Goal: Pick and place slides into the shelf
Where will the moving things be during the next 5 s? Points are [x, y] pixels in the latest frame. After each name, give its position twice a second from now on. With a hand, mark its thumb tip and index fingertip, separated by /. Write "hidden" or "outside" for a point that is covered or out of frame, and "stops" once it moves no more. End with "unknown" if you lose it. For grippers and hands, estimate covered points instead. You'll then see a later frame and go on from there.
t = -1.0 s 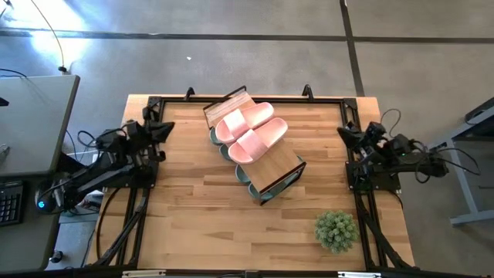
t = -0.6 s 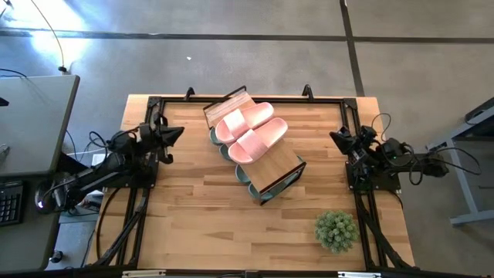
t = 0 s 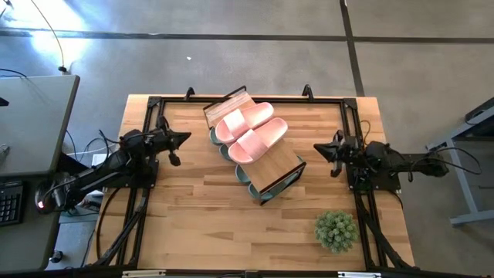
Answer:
human hand: outside outside outside outside outside outside outside outside outside [8, 225]/[25, 206] [21, 209]/[35, 194]

